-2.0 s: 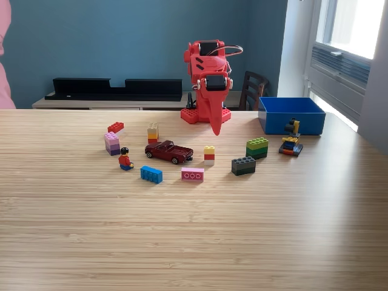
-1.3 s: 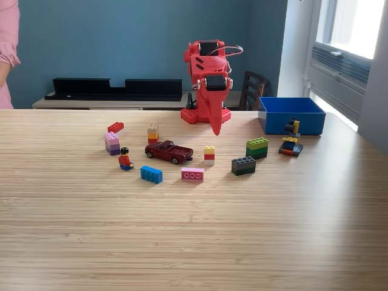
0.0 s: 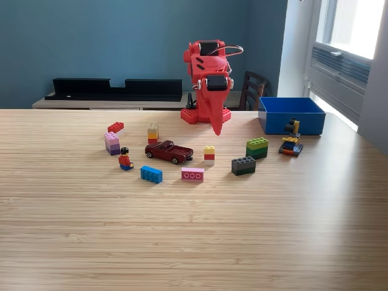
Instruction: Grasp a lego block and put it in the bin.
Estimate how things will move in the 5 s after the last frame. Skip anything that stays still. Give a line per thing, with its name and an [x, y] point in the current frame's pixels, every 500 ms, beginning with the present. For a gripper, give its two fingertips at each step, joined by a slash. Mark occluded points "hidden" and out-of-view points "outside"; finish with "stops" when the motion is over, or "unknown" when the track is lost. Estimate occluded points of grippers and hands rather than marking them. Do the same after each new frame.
dark gray lego block: [244, 165] [244, 165] [244, 165] [243, 165] [243, 165] [243, 161] [272, 103] [301, 81] [289, 84] [278, 112] [275, 113]
gripper: [218, 135]/[218, 135] [220, 114]/[220, 113] [224, 128]/[231, 129] [237, 156]/[250, 168] [240, 171]/[243, 175] [241, 165]/[243, 168] [272, 109]/[276, 110] [300, 87]/[305, 87] [285, 89]/[290, 89] [285, 90]/[299, 90] [283, 96]/[283, 96]

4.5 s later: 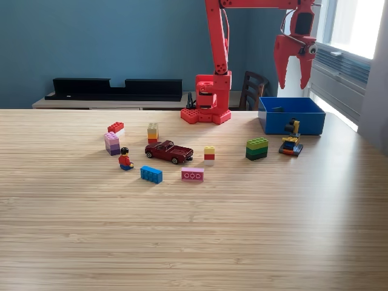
gripper: [285, 90]/[299, 90] [283, 96]/[283, 96] [243, 106]/[243, 106] [234, 108]/[234, 108] [226, 112]/[226, 112] [225, 116]/[225, 116] [198, 121]/[198, 121] [177, 124]/[177, 124] [175, 124]/[175, 124] [169, 125]/[169, 125] [166, 126]/[166, 126]

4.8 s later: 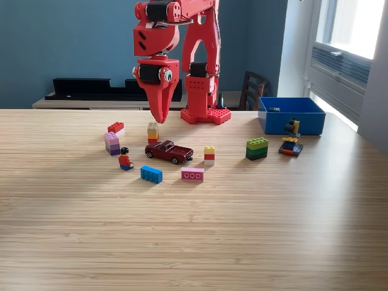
tan, yellow and red lego stack: [153, 133] [153, 133] [153, 133] [153, 133] [153, 133] [153, 133] [158, 133] [163, 132] [165, 131] [189, 113] [259, 99]
gripper: [161, 124]/[161, 124] [196, 129]/[196, 129] [208, 132]/[208, 136] [175, 131]/[175, 131] [154, 126]/[149, 127] [157, 128]/[137, 133] [161, 128]/[145, 134] [164, 131]/[156, 134] [162, 132]/[158, 133] [170, 114]/[167, 115] [255, 105]/[258, 107]

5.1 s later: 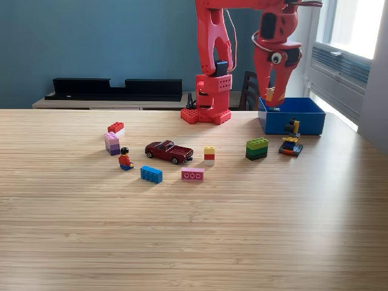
tan, yellow and red lego stack: [275, 97] [288, 106] [299, 114] hidden hidden hidden hidden hidden hidden hidden hidden
gripper: [266, 101]/[270, 103] [286, 92]/[291, 92] [296, 95]/[311, 95] [288, 100]/[289, 100] [226, 114]/[226, 114] [210, 117]/[210, 117] [199, 121]/[199, 121] [196, 128]/[195, 128] [187, 140]/[186, 141] [189, 161]/[188, 166] [192, 175]/[192, 180]

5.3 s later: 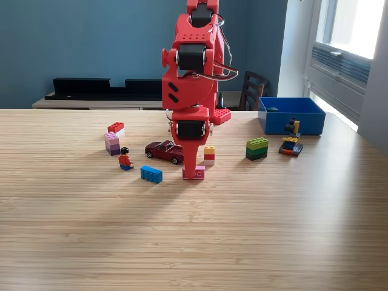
pink lego brick: [193, 173] [226, 136] [255, 108] [278, 93] [297, 84] hidden hidden hidden hidden hidden hidden
gripper: [192, 177]/[191, 179] [204, 162]/[204, 164] [271, 105]/[273, 105] [293, 93]/[296, 93] [294, 89]/[297, 89] [299, 91]/[312, 92] [286, 104]/[286, 104] [229, 115]/[229, 115] [213, 123]/[213, 123] [196, 127]/[196, 127] [147, 127]/[147, 127]

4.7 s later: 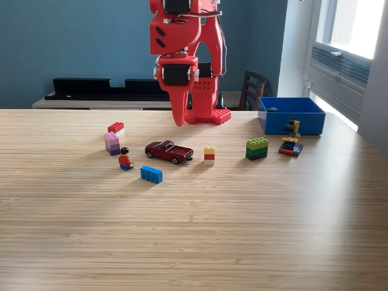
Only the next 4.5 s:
gripper: [181, 127]/[181, 127] [128, 126]/[128, 126] [126, 132]/[111, 133] [131, 148]/[117, 152] [129, 150]/[117, 153] [128, 150]/[116, 153] [124, 155]/[113, 158] [123, 155]/[113, 158] [130, 162]/[121, 166] [130, 161]/[128, 162]

